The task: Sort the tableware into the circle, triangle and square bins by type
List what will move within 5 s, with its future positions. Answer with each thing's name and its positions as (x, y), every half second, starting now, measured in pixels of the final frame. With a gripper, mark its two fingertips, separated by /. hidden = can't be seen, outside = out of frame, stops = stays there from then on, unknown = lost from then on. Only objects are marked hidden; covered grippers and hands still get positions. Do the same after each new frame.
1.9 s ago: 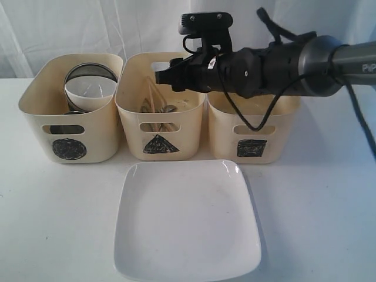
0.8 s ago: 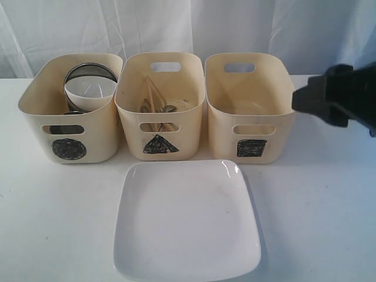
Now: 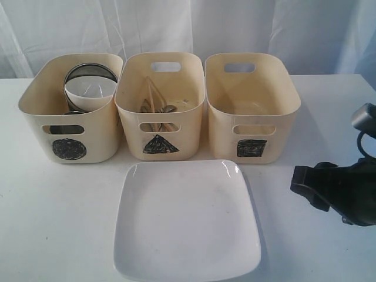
white square plate: (187, 219) (187, 219) (187, 219) (187, 219) (186, 219) (167, 223) (163, 223) (162, 230) (161, 211) (157, 183) (167, 119)
black gripper: (291, 187)/(293, 180) (285, 196)/(287, 188) (244, 214)/(246, 210) (244, 188)/(246, 185) (225, 186)/(228, 188) (216, 192)/(219, 197) (213, 190)/(216, 195) (210, 192)/(213, 197) (211, 165)/(215, 171) (214, 134)/(217, 139) (232, 79)/(236, 85)

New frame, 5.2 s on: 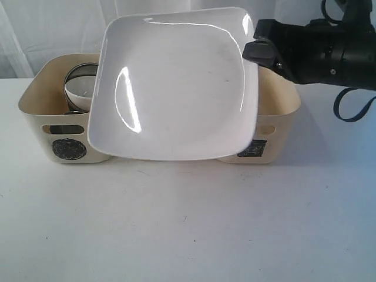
white square plate: (175, 86) (217, 49) (258, 34) (292, 45) (300, 57) (297, 71) (290, 78) (281, 89) (272, 100) (266, 101) (259, 102)
cream bin with square mark: (251, 109) (251, 109) (251, 109) (251, 109) (254, 110) (261, 116) (265, 122) (265, 122) (264, 122) (257, 120) (251, 117)
black gripper: (243, 52)/(247, 58) (275, 2)/(281, 21) (318, 0)/(323, 10) (321, 2)/(327, 5) (319, 15)/(325, 17) (308, 31)/(314, 33) (298, 41)/(304, 42) (286, 51)/(292, 52) (273, 61)/(280, 61) outside outside

